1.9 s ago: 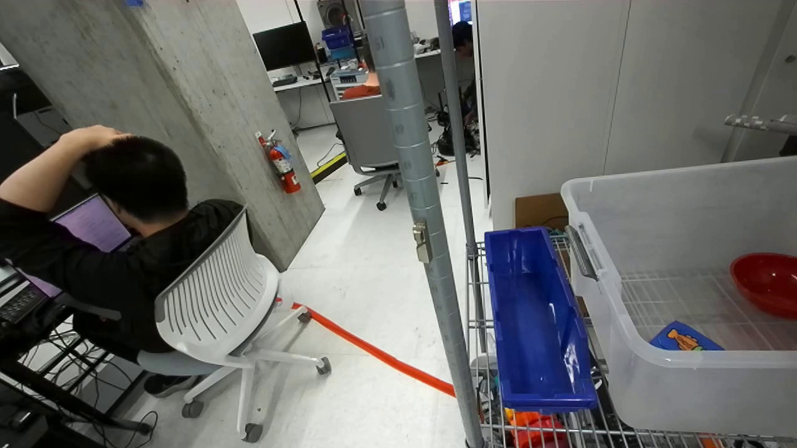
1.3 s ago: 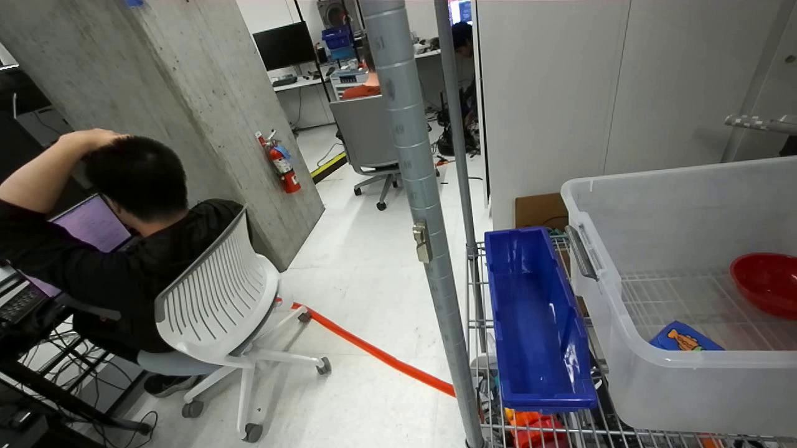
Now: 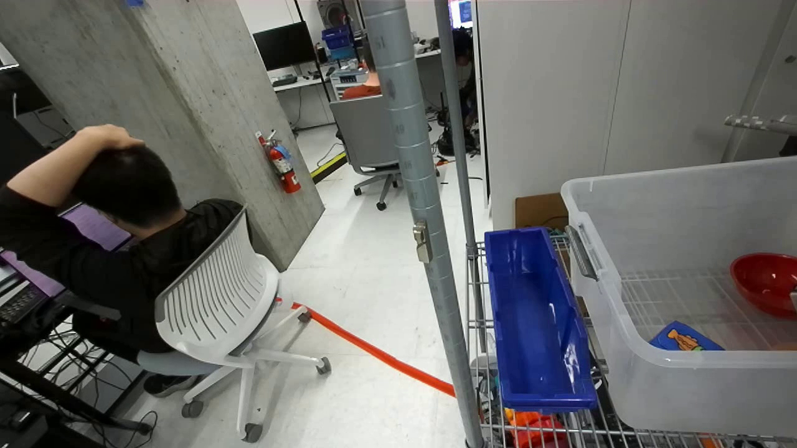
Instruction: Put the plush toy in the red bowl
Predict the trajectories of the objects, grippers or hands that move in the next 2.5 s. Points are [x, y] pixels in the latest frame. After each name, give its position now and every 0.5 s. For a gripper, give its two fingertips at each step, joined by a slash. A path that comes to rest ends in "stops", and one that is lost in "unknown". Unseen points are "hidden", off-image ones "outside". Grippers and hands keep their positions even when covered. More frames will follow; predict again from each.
brown plush toy: hidden hidden hidden [788, 229] [775, 263] [763, 279]
robot gripper: outside outside outside outside [783, 251]/[794, 264] [767, 264]/[787, 279]

